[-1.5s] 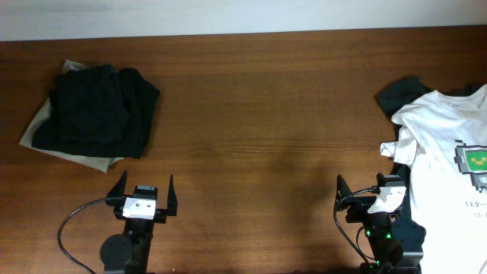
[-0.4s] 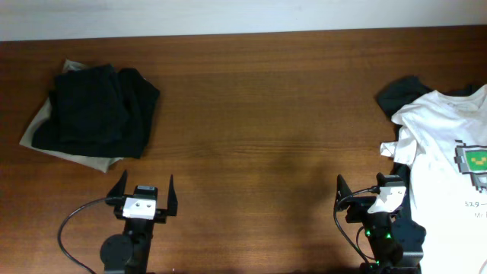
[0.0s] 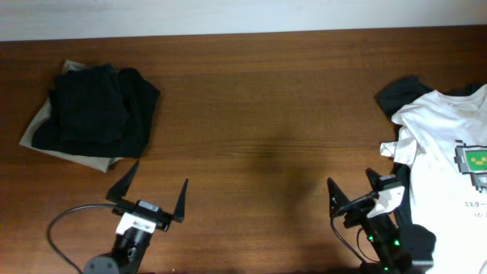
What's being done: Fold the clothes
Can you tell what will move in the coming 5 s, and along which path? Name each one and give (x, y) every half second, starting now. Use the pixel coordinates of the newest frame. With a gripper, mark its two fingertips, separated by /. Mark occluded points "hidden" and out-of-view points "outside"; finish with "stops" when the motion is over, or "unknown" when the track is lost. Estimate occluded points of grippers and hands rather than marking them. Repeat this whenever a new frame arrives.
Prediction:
white T-shirt with robot print: (449, 174) (449, 174) (449, 174) (449, 174) (470, 151) (350, 152) (288, 148) (288, 148) (255, 136) (243, 128) (246, 127)
robot's left gripper: (139, 162)/(183, 178) (138, 121)/(179, 135) (201, 104)/(234, 121) (199, 104)/(233, 122) (194, 103)/(229, 119) (127, 81)/(173, 91) (189, 80)/(222, 91) (235, 81)/(251, 88) (160, 51)/(163, 51) (82, 7)/(127, 13) (69, 45)/(122, 53)
robot's right gripper: (330, 179)/(366, 170) (338, 161)/(375, 158) (381, 92)/(411, 110) (399, 117)/(423, 134) (473, 86)/(473, 86) (295, 64)/(299, 63) (314, 77)/(348, 72) (319, 100)/(352, 96) (329, 89)/(364, 95) (325, 72)/(345, 77) (329, 86)/(329, 86)

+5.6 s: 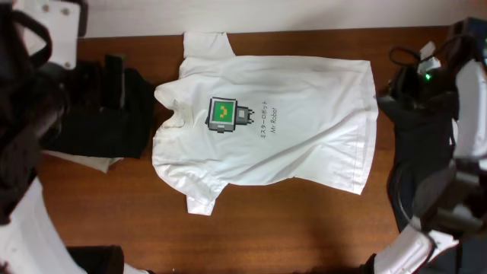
white T-shirt with robot print: (259, 121) (259, 121) (259, 121) (259, 121) (259, 121) (259, 121) (259, 121) (260, 121) (265, 121) (266, 122) (265, 130)
robot's left gripper: (59, 54)/(122, 64) (119, 125)/(160, 124) (142, 157)/(176, 154) (145, 154)/(179, 151) (145, 152)/(179, 149) (148, 150)/(181, 147) (148, 148)/(181, 146) (148, 147)/(181, 145) (148, 147)/(181, 145) (160, 168)/(191, 165) (178, 185)/(195, 182)
robot's right gripper: (379, 96)/(397, 107) (357, 177)/(373, 187) (354, 169)/(364, 175) (353, 117)/(365, 121) (351, 118)/(359, 121) (364, 119)/(373, 124) (361, 123)/(368, 127) (366, 113)/(366, 114) (388, 129)/(402, 136) (366, 172)/(373, 178) (370, 188)/(370, 188)

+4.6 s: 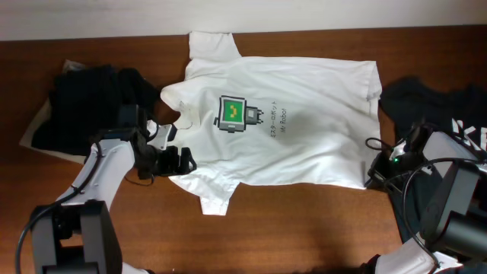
white T-shirt with robot print: (266, 123) (265, 133) (264, 143) (263, 147) (261, 144) (259, 142) (259, 142) (260, 142) (264, 140) (268, 138) (268, 136)
robot's left gripper: (164, 169)/(194, 166) (184, 184)/(185, 184) (132, 198)/(143, 192) (181, 165)/(181, 165) (160, 121)/(169, 121) (161, 121)/(173, 122) (161, 121)/(173, 121) (161, 121)/(173, 122) (160, 119)/(173, 119) (161, 128)/(182, 128) (173, 120)/(173, 120)
robot's right gripper: (367, 184)/(367, 184) (371, 185)/(371, 186) (374, 202)/(392, 213) (356, 158)/(368, 168) (374, 123)/(375, 123) (364, 95)/(374, 102) (367, 100)/(377, 108) (357, 111)/(364, 115) (380, 69)/(380, 69) (391, 81)/(392, 81) (390, 85)/(391, 85)

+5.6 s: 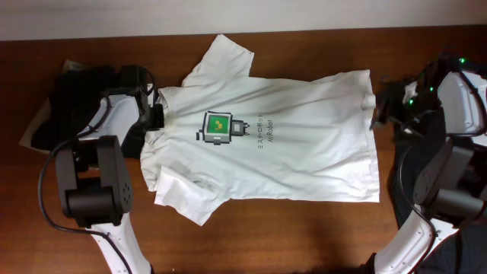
white T-shirt with robot print: (257, 137) (257, 137) (257, 133) (258, 133) (261, 133) (265, 135) stops
robot's left gripper: (147, 125)/(155, 125) (147, 126)/(156, 125) (146, 127)/(158, 126) (182, 171)/(201, 173) (164, 194)/(164, 194) (188, 187)/(208, 190) (188, 175)/(188, 175) (174, 174)/(174, 174) stops
robot's right gripper: (371, 127)/(390, 140) (365, 164)/(365, 164) (382, 151)/(394, 157) (378, 156)/(396, 168) (360, 185)/(368, 192) (383, 181)/(385, 183) (371, 187)/(374, 189) (368, 176)/(368, 176) (359, 189)/(361, 190) (354, 161)/(364, 168) (384, 172)/(384, 172)

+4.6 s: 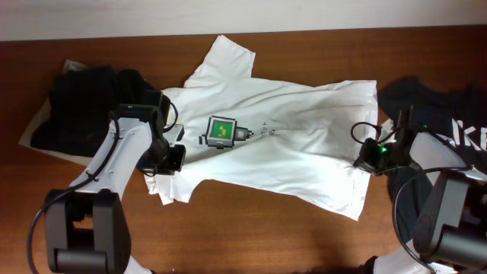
white T-shirt with robot print: (265, 132) (268, 134) (267, 135) (266, 137) (265, 138) (259, 132) (255, 129) (261, 127) (264, 122) stops
robot's left gripper: (173, 172)/(173, 172) (164, 175)/(179, 176) (175, 143)/(189, 144) (185, 146)/(195, 148) (183, 143)/(199, 146) (179, 111)/(180, 111) (159, 103)/(166, 104) (182, 165)/(194, 166) (189, 146)/(189, 146) (180, 118)/(180, 118) (165, 139)/(182, 139)
robot's right gripper: (356, 164)/(356, 164) (381, 180)/(383, 181) (373, 128)/(388, 137) (373, 114)/(373, 114) (390, 107)/(408, 119) (355, 170)/(371, 180) (346, 200)/(346, 200) (358, 173)/(373, 182) (351, 184)/(365, 193) (360, 203)/(360, 203) (360, 197)/(370, 202)

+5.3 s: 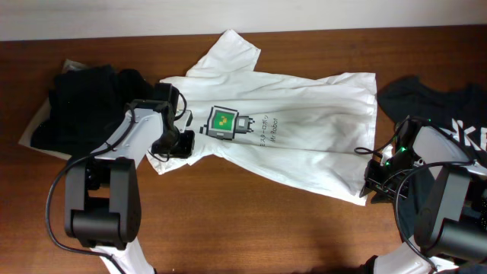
white T-shirt with robot print: (266, 121) (265, 120) (258, 112) (249, 130) (245, 158) (260, 102) (290, 65) (275, 90) (269, 124) (267, 127) (266, 130)
robot's left gripper: (181, 153)/(189, 153) (169, 148)/(169, 148) (168, 149)/(168, 149) (74, 92)/(74, 92) (118, 62)/(118, 62) (95, 58)/(95, 58) outside (174, 111)/(174, 111) (168, 186)/(177, 186) (158, 155)/(175, 156) (160, 190)/(160, 190)
robot's right gripper: (360, 196)/(370, 201) (350, 199)/(366, 209) (361, 186)/(361, 186) (463, 107)/(463, 107) (452, 79)/(452, 79) (469, 89)/(469, 89) (482, 15)/(482, 15) (384, 126)/(385, 126) (360, 187)/(367, 191) (357, 179)/(370, 188) (377, 200)/(377, 200)

